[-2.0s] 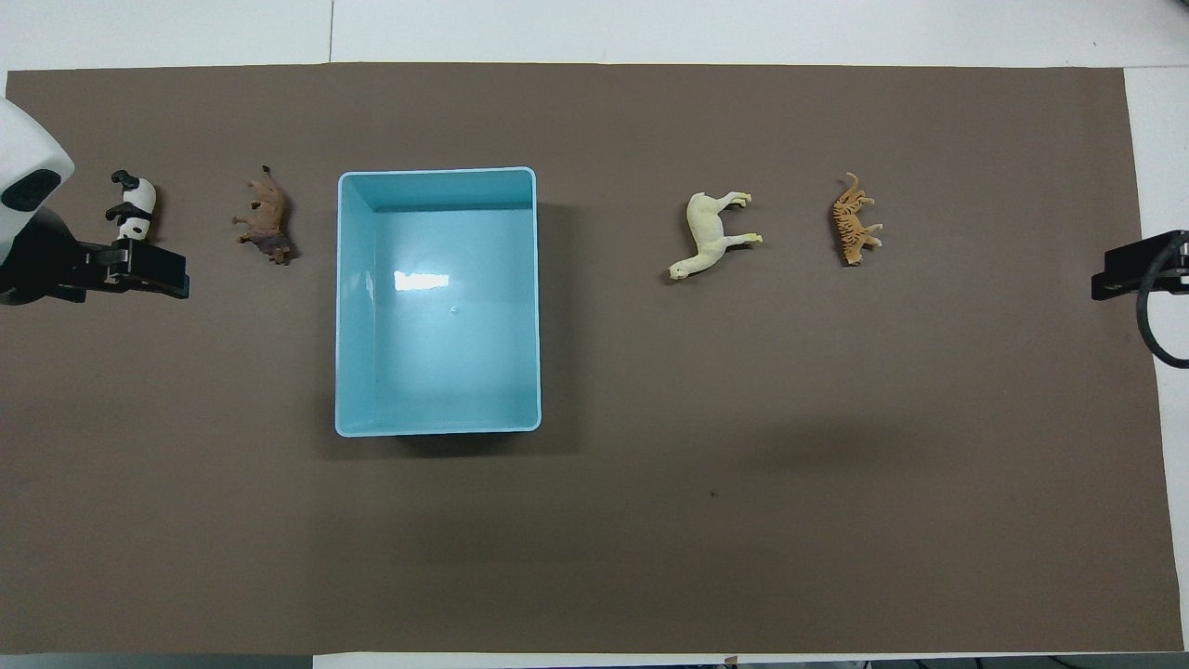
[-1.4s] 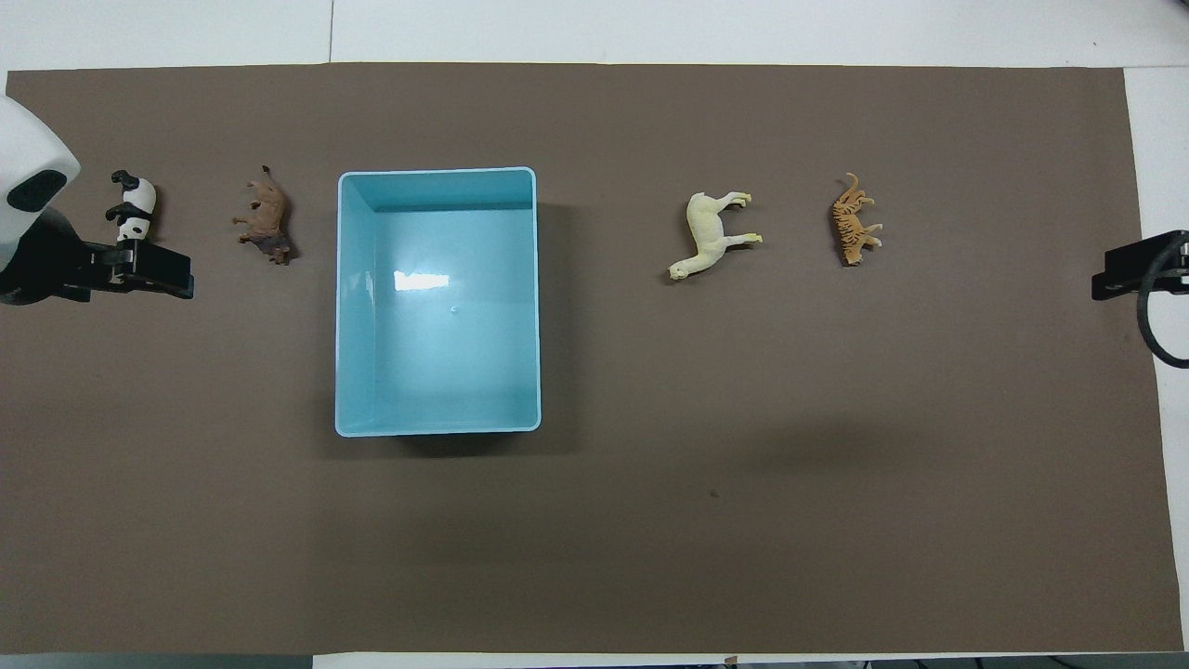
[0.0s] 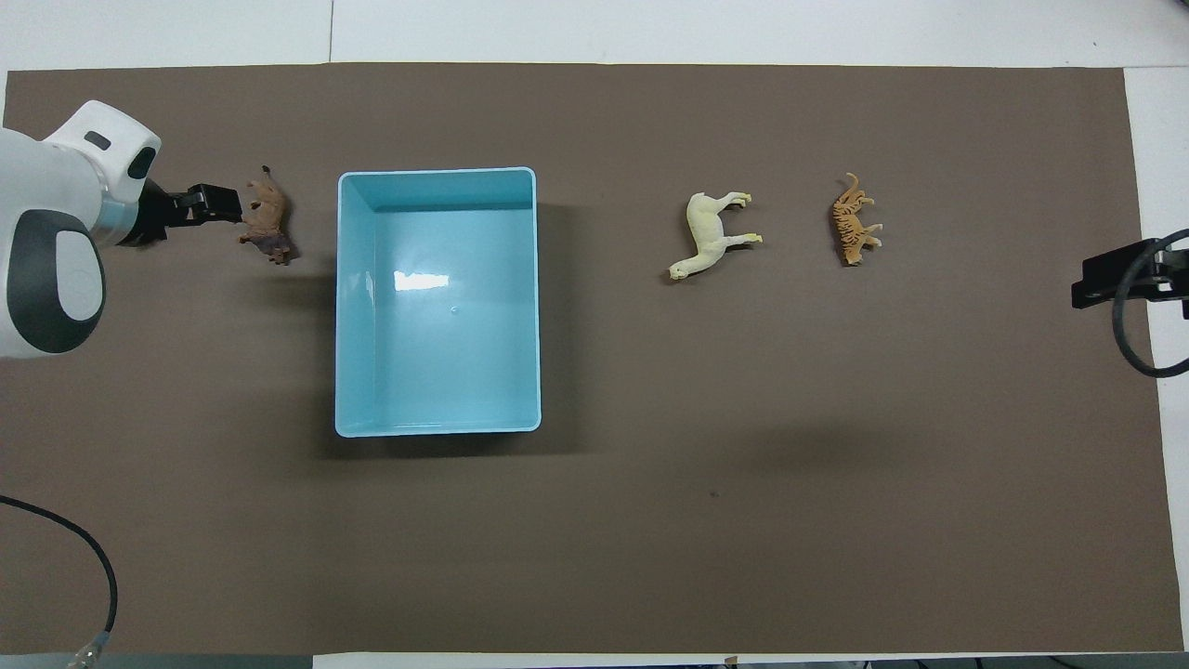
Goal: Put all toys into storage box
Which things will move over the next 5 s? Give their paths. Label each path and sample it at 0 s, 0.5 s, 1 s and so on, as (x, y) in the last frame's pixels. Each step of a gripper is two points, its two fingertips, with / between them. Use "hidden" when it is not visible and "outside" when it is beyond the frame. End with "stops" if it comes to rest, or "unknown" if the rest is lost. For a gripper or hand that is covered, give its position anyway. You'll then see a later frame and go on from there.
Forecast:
brown toy lion: (268, 217) (268, 217) (268, 217) (267, 212) (248, 190) (324, 217) (483, 360) (481, 374) (481, 374) (481, 374) hidden
orange toy tiger: (853, 223) (853, 223) (853, 223) (853, 223) (853, 223) (854, 223) (862, 221) hidden (591, 223) (517, 255) hidden
robot's left gripper: (241, 205)/(174, 226) (275, 211)/(215, 234) (288, 233)/(235, 254) (271, 237)/(246, 247) (255, 202)/(227, 219) (408, 257)/(379, 273) (455, 295)/(399, 326) (261, 234)/(179, 262) (88, 163)/(0, 173) (141, 177)/(68, 183) (139, 191)/(68, 197)
robot's right gripper: (1164, 307)/(1062, 298) (1060, 266)/(974, 261) (960, 236)/(887, 236) (898, 231)/(833, 233) (891, 221)/(826, 227) (882, 223)/(821, 229) (857, 226)/(835, 227) (846, 205)/(823, 207) (660, 195)/(632, 198) (476, 257)/(449, 262) (430, 317)/(396, 321)

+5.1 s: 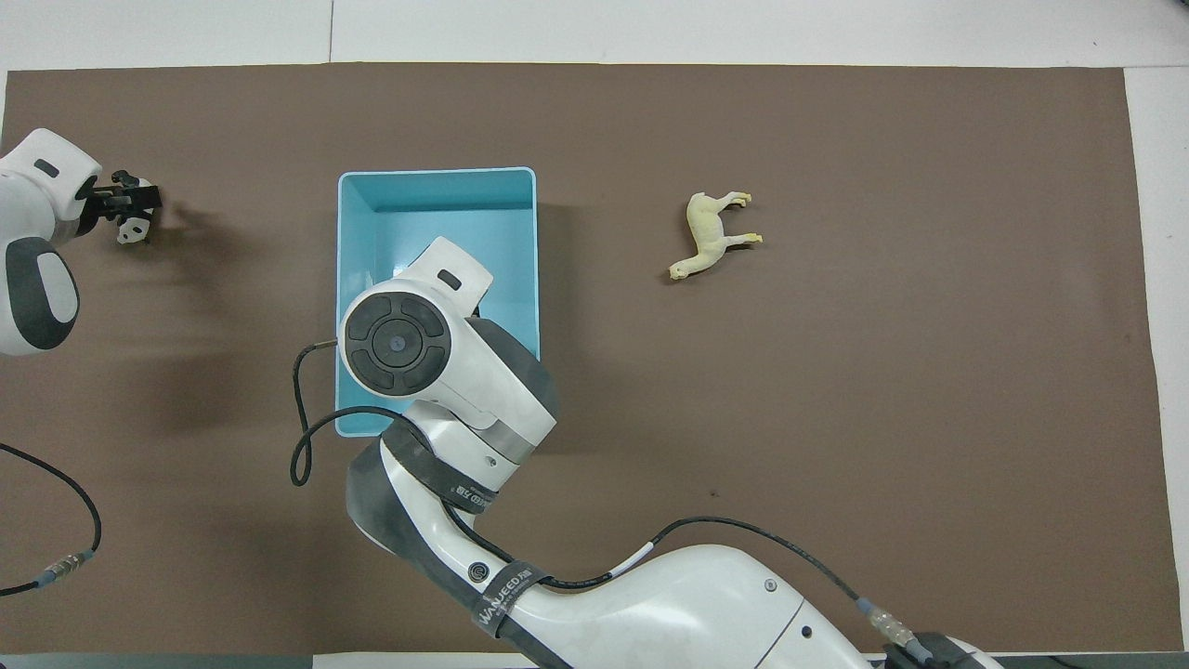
toy panda: (132, 206) (134, 206) (134, 204) (135, 183) (268, 201) (423, 279) (481, 314) (485, 316) (485, 316) (485, 316) hidden
cream toy horse: (711, 232) (711, 232) (711, 232) (711, 232) (711, 232) (711, 232) (711, 232) (715, 226) (666, 194) (478, 233) (409, 300)
robot's left gripper: (146, 197)/(77, 203) (152, 207)/(93, 212) (153, 207)/(113, 210) (148, 184)/(106, 191) (253, 196)/(211, 216) (444, 274)/(398, 300) (371, 263)/(302, 303) (241, 305)/(151, 321) (219, 308)/(128, 323) (203, 322)/(111, 328) (212, 322)/(120, 326)
robot's right gripper: (444, 318)/(391, 323) (556, 251)/(479, 240) (734, 185)/(663, 166) (758, 214)/(694, 205) (756, 232)/(692, 233) (750, 219)/(687, 227) (740, 224)/(680, 233) (722, 226)/(696, 230) (672, 181)/(641, 185) (505, 220)/(473, 224) (435, 314)/(403, 315)

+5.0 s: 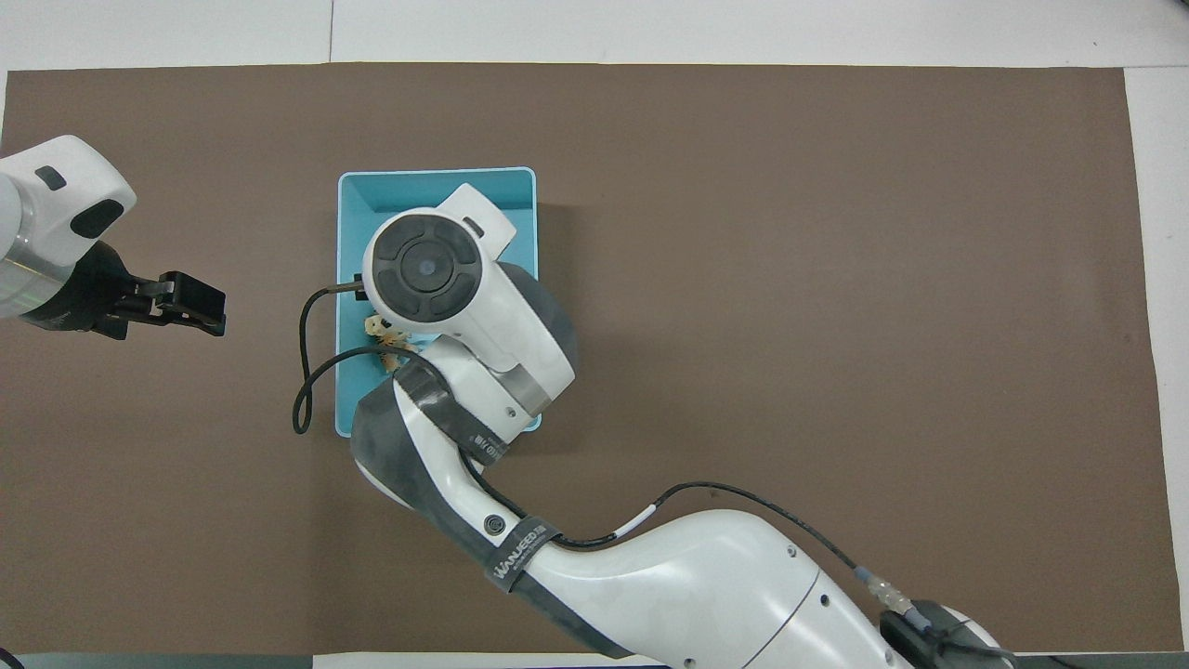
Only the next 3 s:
cream toy horse: (409, 301) (440, 312) stops
robot's right gripper: (436, 314)/(403, 315) (488, 287)/(419, 278) (672, 160)/(594, 142) (928, 128)/(843, 121) (1047, 208)/(954, 198) (1111, 264)/(1012, 266) (1152, 269)/(1050, 266)

